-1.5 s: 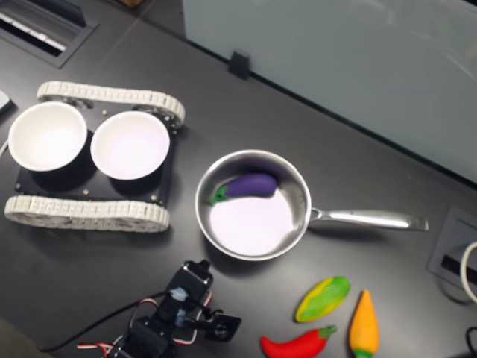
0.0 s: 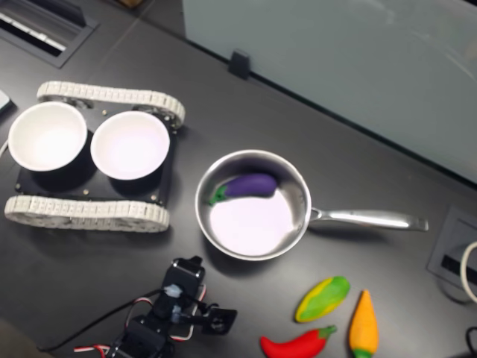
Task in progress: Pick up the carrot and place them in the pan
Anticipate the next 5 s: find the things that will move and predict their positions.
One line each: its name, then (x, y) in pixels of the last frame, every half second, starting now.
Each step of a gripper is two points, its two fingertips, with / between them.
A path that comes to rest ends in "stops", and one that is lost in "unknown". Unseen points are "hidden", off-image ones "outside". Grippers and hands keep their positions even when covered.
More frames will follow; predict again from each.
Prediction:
robot's right gripper: (203, 255)/(202, 256) (203, 255)/(202, 256) (200, 261)/(199, 262) (198, 257)/(197, 259) (204, 260)/(203, 261) (225, 256)/(223, 257) (257, 244)/(255, 245) (306, 246)/(304, 247) (369, 254)/(345, 261) (398, 274)/(354, 287) (417, 291)/(358, 316)

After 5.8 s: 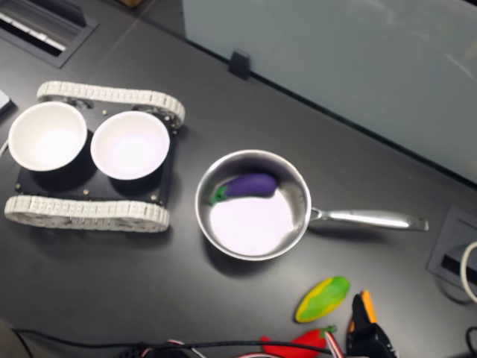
orange toy carrot: (364, 328) (364, 328) (364, 328) (364, 328) (364, 328) (365, 330) (363, 332) (370, 331) (384, 326) (401, 314) (397, 291)
robot's right gripper: (410, 307)/(352, 342) (399, 311)/(346, 344) (398, 317)/(347, 348) (392, 322)/(345, 350) (387, 319)/(348, 345) (365, 326)/(344, 340) (347, 335)/(343, 338) (339, 334)/(334, 336) (367, 312)/(361, 313) (396, 299)/(390, 300) (422, 282)/(415, 283)

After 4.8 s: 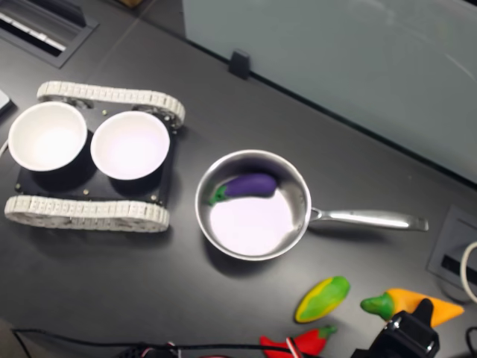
orange toy carrot: (411, 307) (377, 267) (342, 226) (295, 189) (260, 180) (240, 185) (232, 190) (234, 204) (238, 209) stops
robot's right gripper: (416, 291)/(409, 291) (419, 260)/(412, 261) (377, 213)/(372, 214) (320, 175)/(315, 177) (273, 167)/(270, 169) (257, 182)/(254, 185) (264, 170)/(241, 193) (274, 169)/(229, 211) (258, 182)/(230, 207) (208, 206)/(207, 207) (206, 222)/(206, 223)

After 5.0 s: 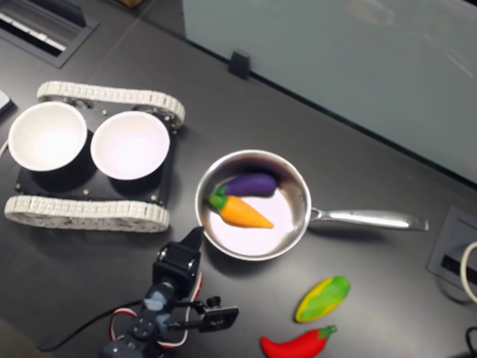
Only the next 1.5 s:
robot's right gripper: (206, 222)/(206, 223) (205, 240)/(204, 241) (203, 247)/(202, 248) (204, 247)/(203, 248)

